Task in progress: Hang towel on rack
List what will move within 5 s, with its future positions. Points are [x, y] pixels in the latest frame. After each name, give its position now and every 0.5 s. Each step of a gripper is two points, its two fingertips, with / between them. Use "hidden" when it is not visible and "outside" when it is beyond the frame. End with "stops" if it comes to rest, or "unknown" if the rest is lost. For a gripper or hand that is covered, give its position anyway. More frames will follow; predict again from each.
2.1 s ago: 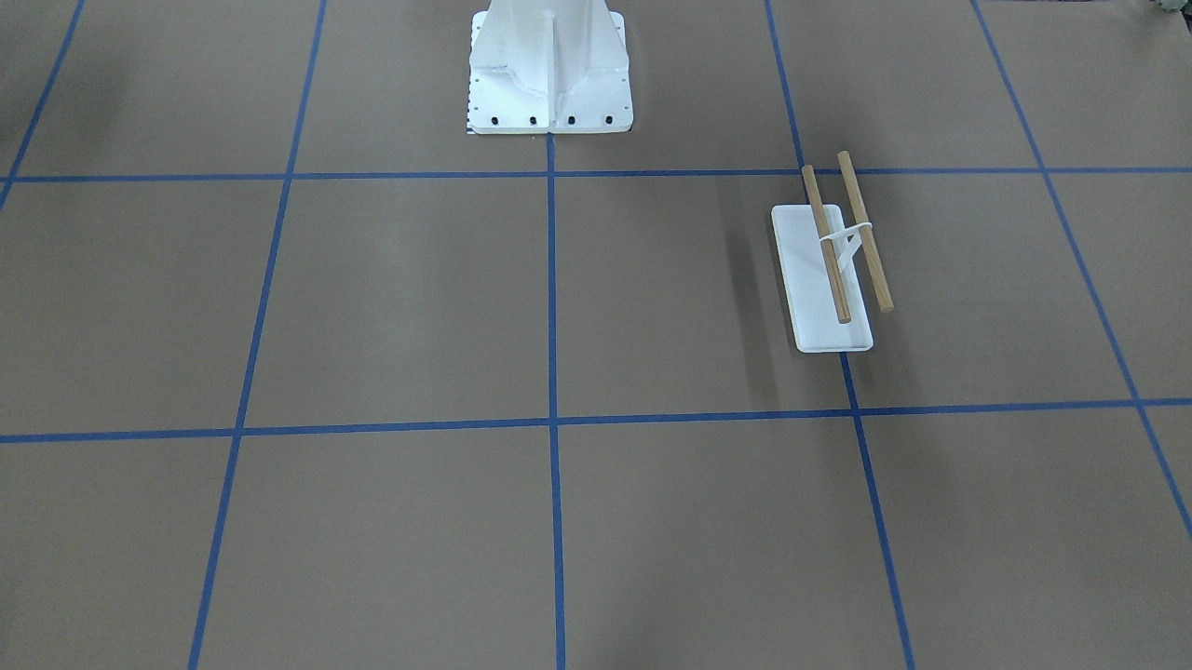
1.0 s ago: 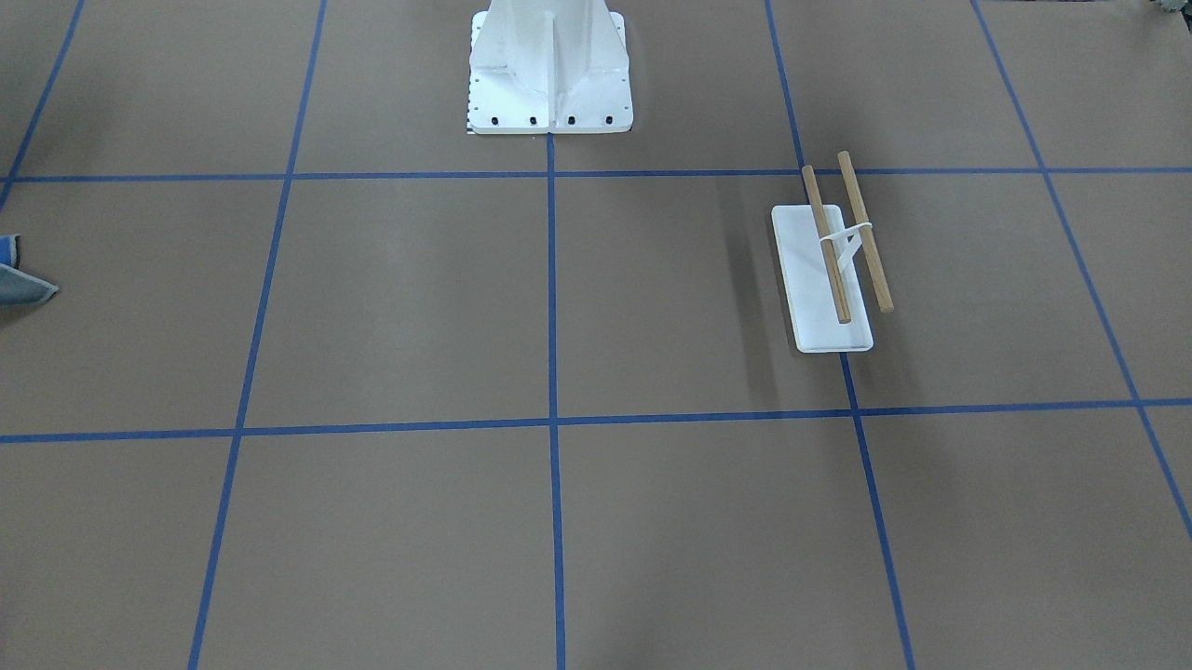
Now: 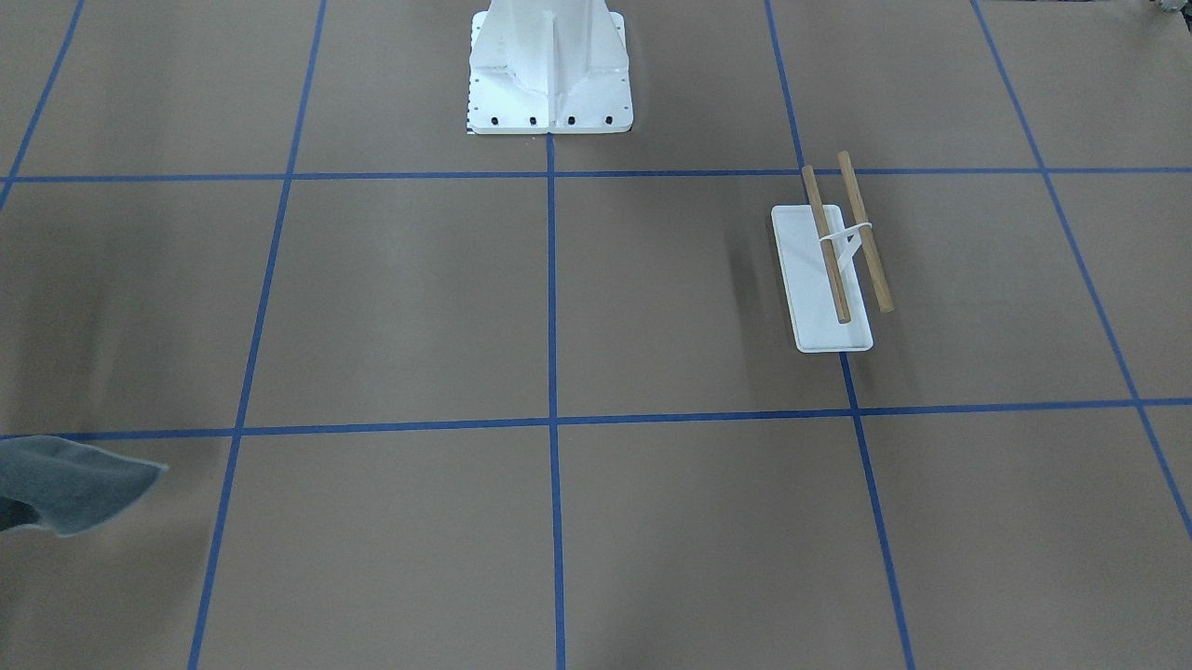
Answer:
grey towel with blue underside: [63, 484] [250, 468] [427, 451] [484, 412] [540, 373] [550, 352] [544, 349] [552, 351] [566, 337] [592, 309] [649, 272]
robot's left gripper: outside [1030, 368]/[953, 327] [812, 358]/[744, 349] [662, 349]/[610, 366] [616, 333]/[575, 358] [592, 333]/[567, 344] [578, 338]/[577, 338] [576, 336]/[576, 337] [575, 330]/[574, 330] [606, 281]/[606, 281] [675, 237]/[675, 237]
robot's right gripper: outside [183, 434]/[181, 434] [393, 391]/[391, 392] [484, 336]/[482, 337] [560, 288]/[558, 289] [567, 276]/[566, 277] [566, 271]/[564, 272] [570, 262]/[547, 276] [544, 250]/[472, 288] [388, 322]/[303, 343] [209, 371]/[114, 397]

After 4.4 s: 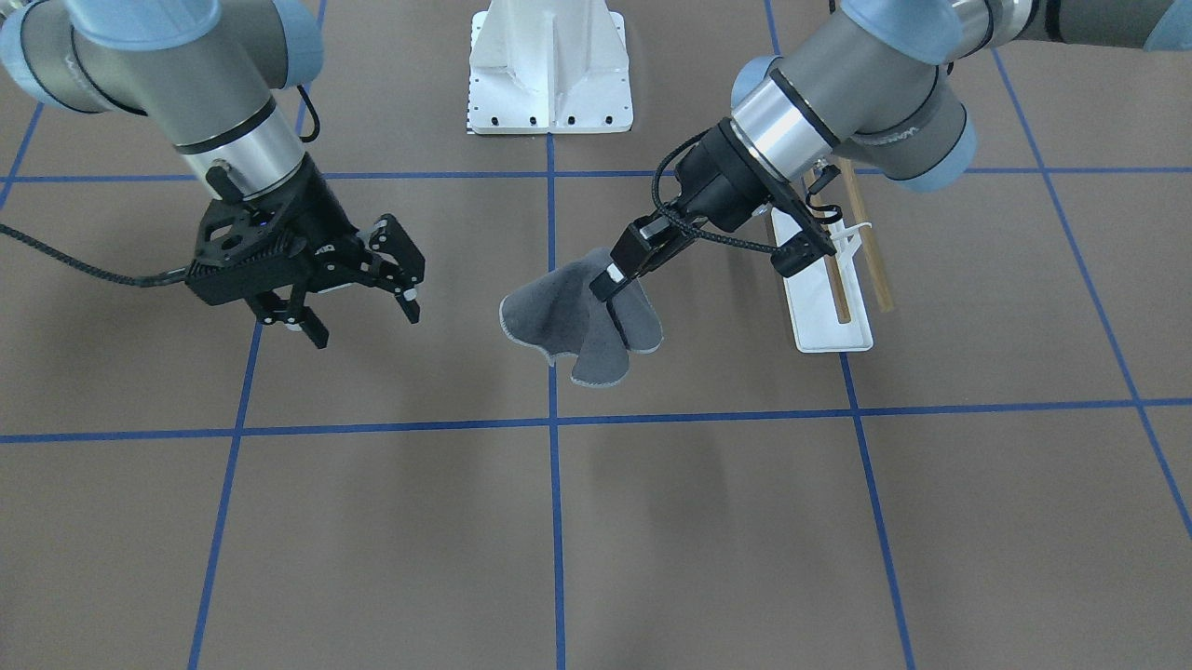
grey towel with blue underside: [581, 318] [634, 276] [717, 270] [803, 268] [830, 261] [855, 255] stops
robot's left gripper: [596, 295]/[596, 295] [660, 241]/[659, 241] [741, 241]/[740, 240] [831, 241]/[830, 241] [890, 229]/[889, 229] [910, 228]/[907, 227] [947, 241]/[914, 228] [1032, 247]/[995, 231] outside/[1142, 261] outside outside
robot's right gripper: [427, 308]/[345, 331] [245, 360]/[151, 383] [96, 401]/outside outside outside outside outside outside outside outside outside

